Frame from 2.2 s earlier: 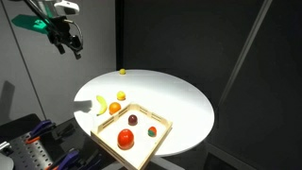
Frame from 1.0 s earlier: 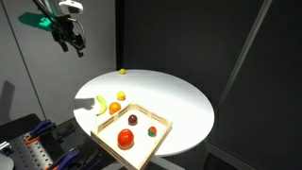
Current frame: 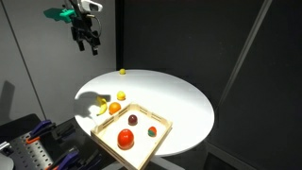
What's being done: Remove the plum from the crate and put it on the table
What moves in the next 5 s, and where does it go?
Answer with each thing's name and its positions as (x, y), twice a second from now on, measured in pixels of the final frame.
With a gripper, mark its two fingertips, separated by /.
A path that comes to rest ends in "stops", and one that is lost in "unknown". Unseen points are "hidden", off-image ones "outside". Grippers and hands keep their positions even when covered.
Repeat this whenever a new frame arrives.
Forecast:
gripper: (95, 55)/(83, 51) (104, 59)/(93, 55) (112, 68)/(101, 63) (120, 79)/(108, 73) (126, 87)/(112, 81) (129, 86)/(116, 80) (129, 86)/(116, 80) (131, 85)/(117, 79) (136, 85)/(122, 80) (141, 91)/(128, 85) (142, 98)/(129, 92)

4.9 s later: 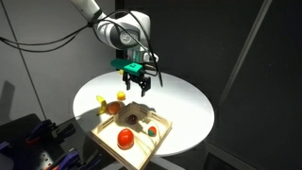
gripper: (142, 96)/(129, 90) (143, 102)/(130, 96) (143, 109)/(130, 103) (142, 114)/(129, 108) (139, 114)/(127, 107) (140, 112)/(127, 106) (140, 112)/(128, 106) (140, 112)/(128, 106) (140, 115)/(128, 108) (141, 117)/(128, 111) (139, 120)/(127, 113)

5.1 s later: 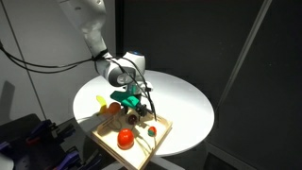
dark purple plum: (133, 120) (133, 120) (133, 120) (132, 116) (130, 112) (129, 104) (123, 97) (119, 94) (115, 92) (112, 91) (113, 90)
gripper: (139, 120)/(127, 113) (139, 121)/(127, 115) (137, 121)/(129, 117) (137, 121)/(129, 117) (134, 116)/(126, 112) (134, 106)/(126, 103) (129, 98)/(120, 95) (119, 95)/(110, 93) (115, 94)/(106, 92) (114, 92)/(106, 90) (117, 91)/(109, 89)

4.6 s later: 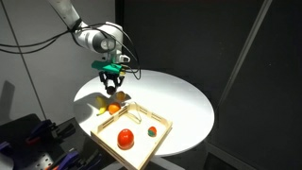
dark purple plum: (111, 90) (113, 90) (116, 95) (116, 98) (112, 95) (108, 92) (109, 92) (109, 90) (109, 91) stops
gripper: (115, 92)/(107, 89) (117, 91)/(109, 89) (120, 95)/(112, 93) (122, 96)/(112, 94) (124, 95)/(111, 93) (126, 92)/(114, 88) (127, 88)/(116, 83) (125, 88)/(114, 82) (118, 85)/(107, 79) (116, 82)/(103, 76) (115, 78)/(102, 72)

